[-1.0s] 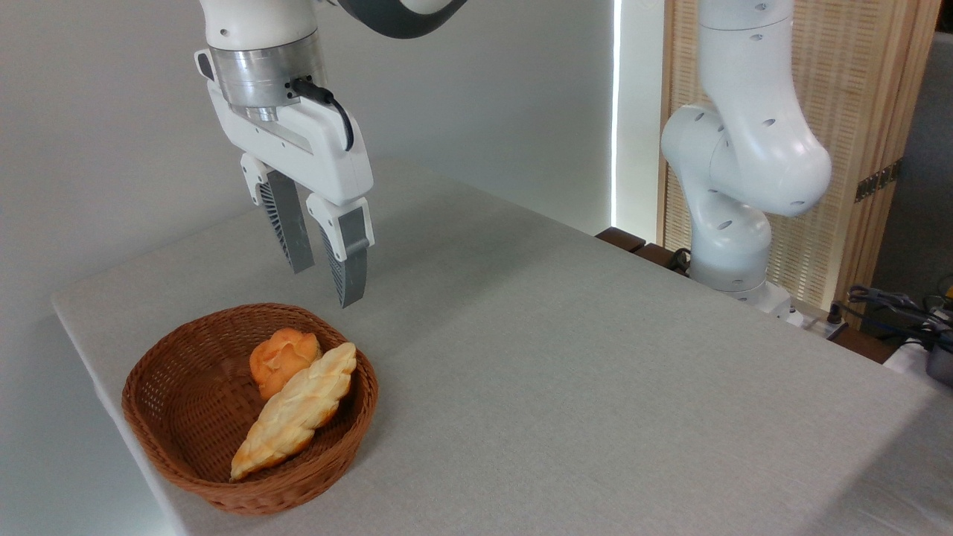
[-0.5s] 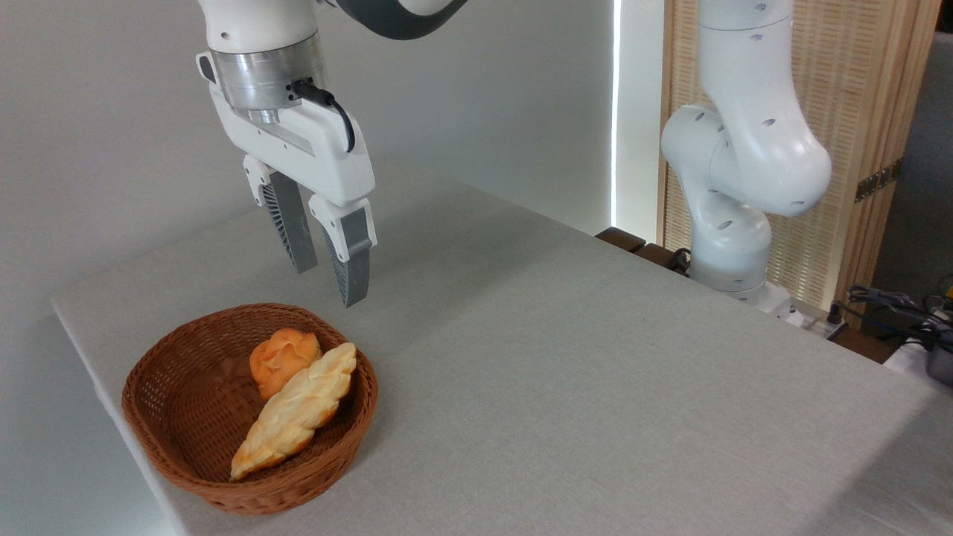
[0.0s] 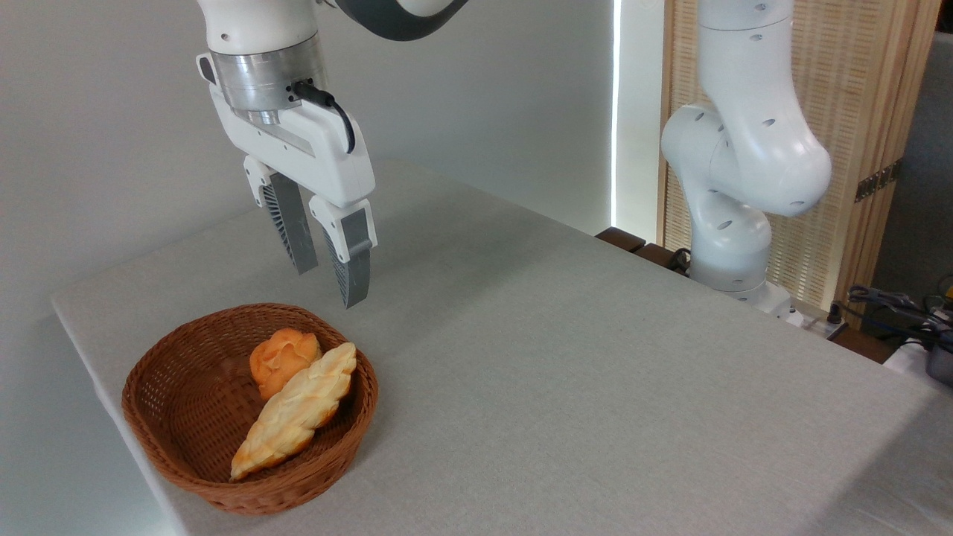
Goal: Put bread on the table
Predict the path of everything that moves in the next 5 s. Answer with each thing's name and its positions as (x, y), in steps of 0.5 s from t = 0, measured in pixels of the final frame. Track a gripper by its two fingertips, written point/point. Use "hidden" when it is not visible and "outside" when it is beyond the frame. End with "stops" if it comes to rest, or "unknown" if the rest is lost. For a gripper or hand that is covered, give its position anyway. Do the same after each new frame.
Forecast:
round orange bread roll: (284, 363) (284, 363) (284, 363) (284, 364) (283, 365) (281, 363) (281, 363) (281, 363) (290, 304) (327, 315) (364, 326)
robot gripper: (307, 271)/(354, 305) (288, 291)/(329, 327) (272, 312)/(307, 349) (267, 336)/(300, 372) (265, 343)/(295, 378) (265, 350)/(287, 376) (267, 353)/(286, 374) (270, 356)/(281, 369) (277, 296)/(292, 310) (305, 279)/(326, 299) (333, 263)/(359, 288)

